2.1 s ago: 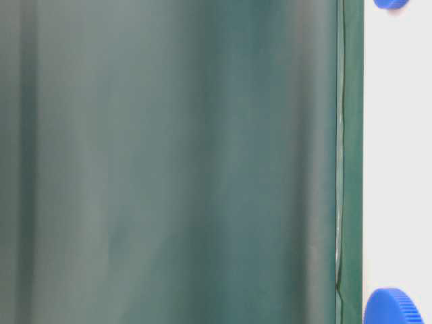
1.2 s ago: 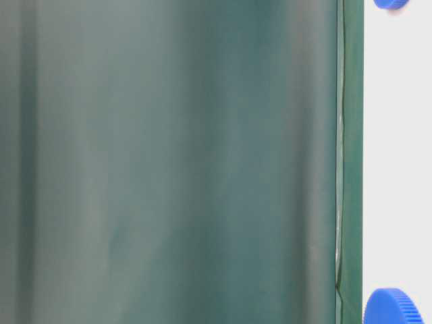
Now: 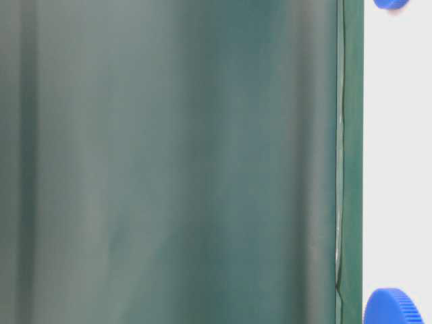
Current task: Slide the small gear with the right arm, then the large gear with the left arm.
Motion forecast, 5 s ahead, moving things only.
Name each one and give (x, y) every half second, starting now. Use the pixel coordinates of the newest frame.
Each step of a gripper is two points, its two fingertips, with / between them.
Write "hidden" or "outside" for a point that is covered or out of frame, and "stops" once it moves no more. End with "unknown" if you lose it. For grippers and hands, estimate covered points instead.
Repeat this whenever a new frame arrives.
small blue gear: (391, 3) (391, 3) (391, 3) (390, 5) (392, 18) (398, 67) (402, 205) (406, 269) (406, 269) (406, 258) (403, 202)
large blue gear: (392, 310) (392, 310) (392, 310) (392, 310) (392, 310) (391, 311) (385, 319) hidden hidden hidden hidden
right gripper: outside outside outside outside outside (377, 67)/(379, 60) (379, 210)/(382, 201) (382, 277)/(385, 268) (382, 277)/(385, 269) (384, 265)/(387, 256) (382, 207)/(384, 199)

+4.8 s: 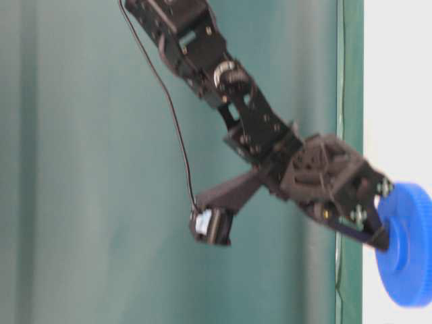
small blue gear: (406, 244) (399, 126) (402, 40) hidden hidden hidden hidden hidden hidden hidden hidden
right gripper: (385, 250)/(388, 241) (378, 129)/(380, 121) (381, 40)/(383, 32) outside outside outside outside outside outside outside outside

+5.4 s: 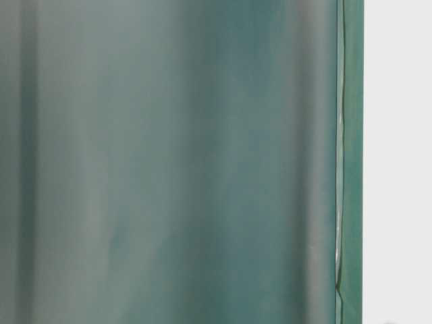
large blue gear: hidden hidden hidden hidden (387, 323) (395, 302) (400, 192) (403, 60) (402, 48) (404, 98) (403, 179)
left gripper: outside outside outside outside outside outside (378, 190)/(378, 195) (382, 53)/(383, 59) (382, 32)/(383, 38) (384, 91)/(385, 98) outside

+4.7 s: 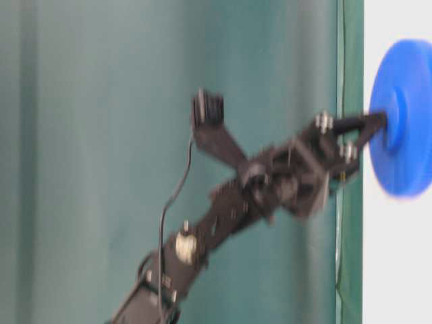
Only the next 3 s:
large blue gear: (405, 118) (402, 220) (399, 304) (397, 316) hidden hidden hidden

